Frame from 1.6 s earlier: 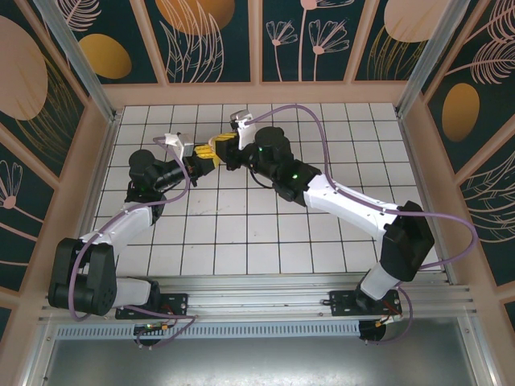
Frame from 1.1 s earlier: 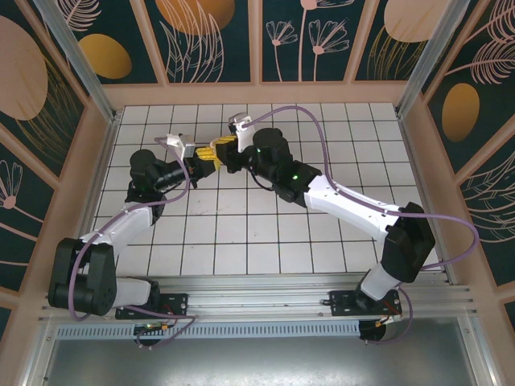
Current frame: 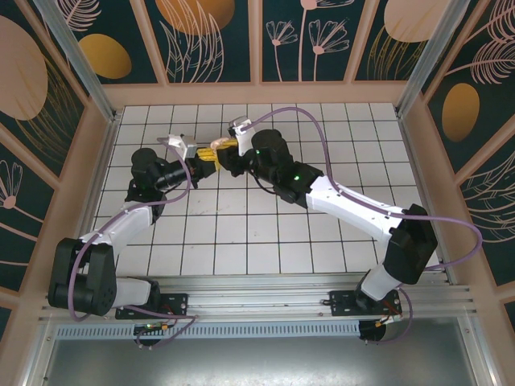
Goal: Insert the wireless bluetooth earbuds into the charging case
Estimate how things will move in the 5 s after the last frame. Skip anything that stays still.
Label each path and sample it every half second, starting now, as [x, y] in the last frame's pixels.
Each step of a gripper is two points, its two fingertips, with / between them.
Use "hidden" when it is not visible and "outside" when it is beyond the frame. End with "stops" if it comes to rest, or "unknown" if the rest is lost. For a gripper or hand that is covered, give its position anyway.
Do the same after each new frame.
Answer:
pale pink earbud charging case: [220, 148] [220, 148] [222, 150] [223, 154] [224, 156] [225, 158] [226, 159] [228, 161] [227, 163] [227, 163] [235, 162]
robot's left gripper: [219, 154]/[221, 157] [219, 154]/[221, 157] [219, 155]/[221, 158] [221, 160]/[223, 163] [222, 162]/[223, 165] [222, 163]/[223, 166] [223, 164]/[224, 167] [224, 166]/[225, 169] [224, 166]/[224, 170] [224, 164]/[225, 168] [230, 165]/[231, 167]
robot's right gripper: [219, 149]/[224, 146] [220, 152]/[225, 149] [220, 153]/[224, 150] [221, 158]/[226, 154] [220, 163]/[225, 157] [217, 165]/[226, 156] [218, 157]/[227, 149] [240, 139]/[249, 135] [228, 153]/[236, 150] [226, 157]/[231, 154] [283, 148]/[292, 152]

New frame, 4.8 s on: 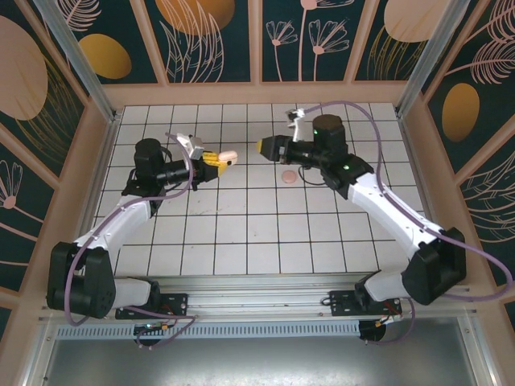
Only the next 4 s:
pale pink earbud charging case: [228, 158] [246, 167] [252, 173] [258, 178] [262, 182] stops
robot's left gripper: [224, 160]/[225, 163] [242, 171]/[244, 172] [263, 176]/[266, 176] [264, 181]/[267, 180] [254, 183]/[267, 181] [210, 162]/[235, 159] [131, 170]/[161, 162] [127, 189]/[155, 178] [128, 183]/[157, 174]
robot's right gripper: [258, 145]/[266, 145] [301, 158]/[310, 164] [313, 165]/[321, 171] [320, 167]/[328, 174] [324, 168]/[331, 175] [328, 167]/[350, 179] [341, 181]/[369, 186] [342, 180]/[370, 182] [347, 172]/[374, 175]

